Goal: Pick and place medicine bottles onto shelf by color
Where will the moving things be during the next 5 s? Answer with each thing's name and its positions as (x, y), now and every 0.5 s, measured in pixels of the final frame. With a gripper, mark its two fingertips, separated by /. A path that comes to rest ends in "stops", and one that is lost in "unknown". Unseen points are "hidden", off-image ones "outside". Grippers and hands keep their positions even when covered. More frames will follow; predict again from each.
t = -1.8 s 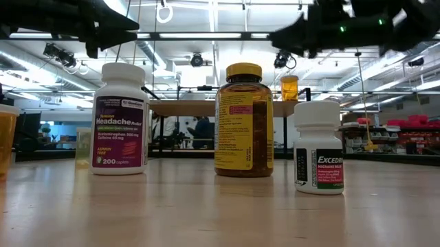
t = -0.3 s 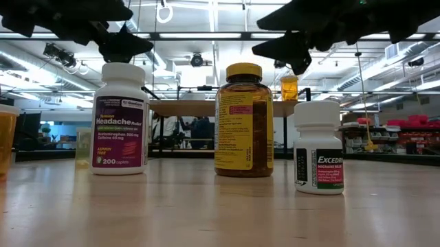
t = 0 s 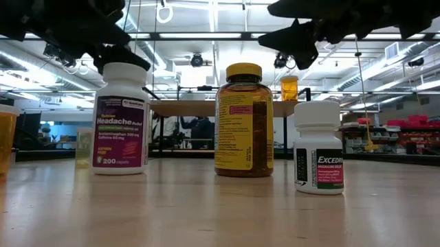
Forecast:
large white bottle with purple label: (121, 121) (124, 120) (118, 119) (120, 120) (93, 117) (71, 132) (72, 137) (81, 144) (114, 145) (146, 145) (176, 146)
robot's left gripper: (149, 68)/(129, 42) (153, 73)/(142, 51) (156, 58)/(146, 29) (154, 56)/(143, 36) (152, 82)/(145, 68) (150, 85)/(147, 60) (103, 116)/(121, 63) (137, 86)/(161, 44) (146, 80)/(178, 56) (144, 112)/(187, 91) (157, 109)/(206, 88)
robot's right gripper: (269, 13)/(258, 41) (284, 4)/(267, 35) (289, 3)/(270, 36) (289, 3)/(270, 37) outside/(274, 34) outside/(275, 34) (289, 13)/(271, 46) (291, 71)/(274, 85) (298, 93)/(277, 97) (291, 99)/(270, 100) (291, 98)/(270, 100)

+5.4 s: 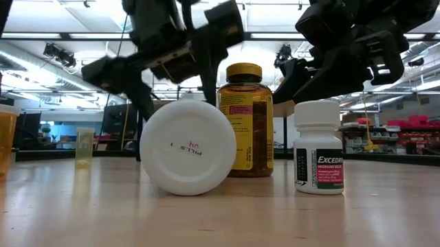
large white bottle with purple label: (188, 146) (180, 146) (140, 146) (132, 145) (125, 125) (161, 92) (185, 62) (179, 68) (173, 81) stops
amber bottle with yellow cap: (244, 121) (252, 122) stops
robot's left gripper: (158, 133)/(212, 112) (160, 150)/(218, 128) (120, 155)/(174, 145) (126, 157)/(170, 149) (124, 131)/(157, 125) (160, 84)/(183, 76) (177, 54)/(194, 55) (170, 61)/(187, 63) (164, 76)/(181, 78) stops
robot's right gripper: (293, 100)/(271, 102) (293, 100)/(272, 103) (293, 100)/(272, 103) (295, 102)/(273, 105) (294, 102)/(273, 105) (292, 100)/(271, 103) (295, 104)/(275, 109) (294, 107)/(276, 111) (297, 112)/(277, 113) (287, 114)/(271, 114) (287, 114)/(270, 114)

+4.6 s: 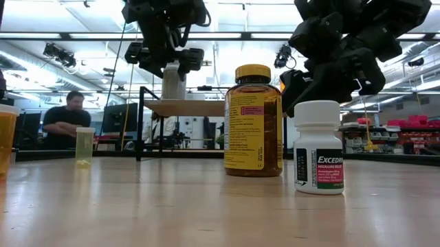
robot's left gripper: (163, 78)/(183, 81) (164, 73)/(184, 75) (163, 78)/(183, 79) (161, 83)/(182, 86) (159, 83)/(186, 87) (149, 90)/(177, 89) (95, 96)/(128, 95) (91, 94)/(125, 94) (84, 90)/(120, 89) (66, 97)/(101, 106) (79, 104)/(111, 113)
robot's right gripper: (287, 114)/(270, 114) (288, 114)/(271, 114) (288, 115)/(271, 115) (289, 115)/(271, 115) (289, 115)/(272, 115) (289, 116)/(272, 116) (288, 114)/(271, 115) (288, 114)/(271, 115) (282, 106)/(267, 109) stops

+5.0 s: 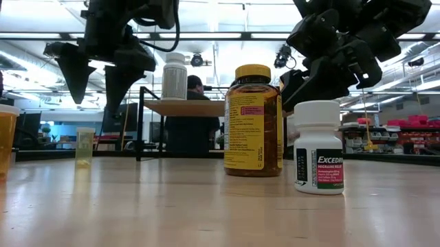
amber bottle with yellow cap: (253, 122) (253, 122) (253, 122) (253, 122) (253, 122) (253, 122) (246, 105) (235, 55) (237, 44) (255, 69) (261, 88)
robot's left gripper: (79, 104)/(111, 113) (89, 103)/(118, 112) (93, 97)/(121, 106) (112, 96)/(142, 99) (124, 89)/(154, 91) (126, 88)/(156, 89) (133, 85)/(164, 85) (133, 85)/(164, 84) (132, 84)/(164, 82) (133, 85)/(165, 82) (135, 84)/(167, 80)
robot's right gripper: (284, 108)/(269, 111) (290, 106)/(271, 108) (300, 86)/(269, 99) (272, 52)/(254, 77) (252, 65)/(242, 88) (238, 78)/(235, 95) (233, 59)/(232, 71) (227, 17)/(232, 30) (225, 18)/(233, 24) (244, 53)/(253, 56) (248, 78)/(257, 81)

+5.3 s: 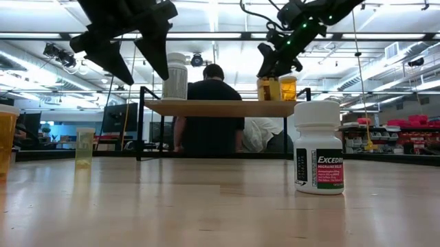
robot's right gripper: (258, 78)/(268, 81) (261, 77)/(272, 81) (263, 64)/(276, 68) (262, 40)/(271, 50) outside/(253, 20) (270, 3)/(260, 38) (334, 1)/(300, 42) (372, 26)/(323, 63) (371, 71)/(316, 100) (344, 86)/(293, 109) (329, 110)/(290, 124)

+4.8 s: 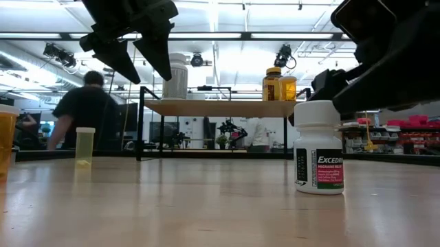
small white Excedrin bottle: (318, 148) (318, 148) (313, 148) (299, 148) (294, 148) (293, 148) (291, 148) (284, 151) (276, 155) (268, 158) (268, 163)
robot's right gripper: (332, 108)/(290, 123) (324, 113)/(293, 123) (317, 115)/(294, 122) (274, 85)/(265, 97) (306, 66)/(284, 89) (304, 111)/(277, 131) (300, 111)/(276, 128) (296, 113)/(277, 127) (279, 106)/(269, 115) (277, 114)/(269, 121) (270, 125)/(255, 137)

